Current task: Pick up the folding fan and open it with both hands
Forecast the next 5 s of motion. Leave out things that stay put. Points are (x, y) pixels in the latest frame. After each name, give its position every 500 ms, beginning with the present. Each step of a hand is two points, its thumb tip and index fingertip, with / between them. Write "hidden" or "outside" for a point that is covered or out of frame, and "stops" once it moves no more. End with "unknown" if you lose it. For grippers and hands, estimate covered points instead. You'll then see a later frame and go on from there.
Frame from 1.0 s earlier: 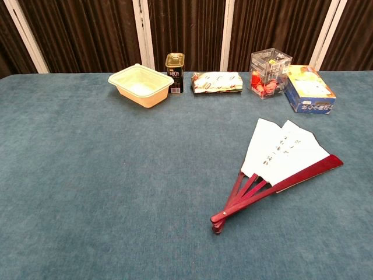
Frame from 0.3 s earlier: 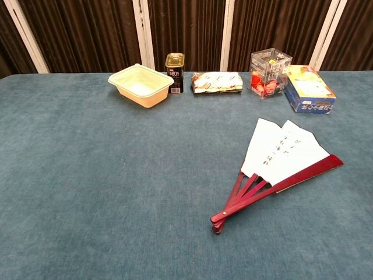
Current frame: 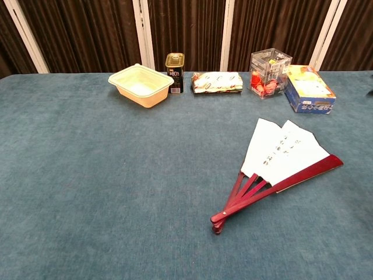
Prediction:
folding paper fan with red ribs: (279, 164) (279, 164) (279, 164) (279, 164) (279, 165) (280, 168) (269, 152) (233, 91) (217, 61) (193, 62) (176, 49)
right robot hand: outside (323, 185)/(299, 146) (291, 203)/(277, 176) (271, 209)/(259, 185) (264, 210)/(254, 189) (259, 204)/(259, 194) (247, 165)/(248, 155) (228, 55)/(233, 38) (202, 8)/(209, 3) (177, 5)/(184, 0) (162, 0)/(170, 0)

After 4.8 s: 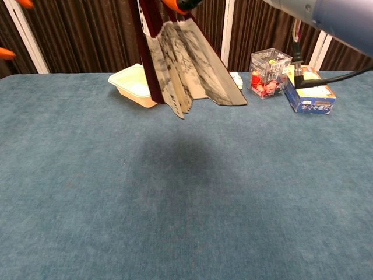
folding paper fan with red ribs: (184, 55) (168, 42) (170, 42) (172, 42) (166, 42) (173, 44) (197, 42) (215, 45) (224, 58) (236, 74) (257, 103)
right robot hand: (162, 0)/(170, 0) outside outside outside outside outside (258, 0)/(265, 0) (268, 12)/(272, 3) (282, 31)/(284, 18) (302, 53)/(304, 42) (317, 82)/(317, 73)
left robot hand: (15, 56)/(31, 6) (78, 66)/(95, 34) (115, 85)/(125, 55) (140, 91)/(142, 65) (143, 84)/(139, 61) (118, 69)/(112, 45) (90, 53)/(85, 31) (84, 49)/(80, 31) (93, 58)/(88, 42) (97, 72)/(93, 58) (89, 88)/(78, 82)

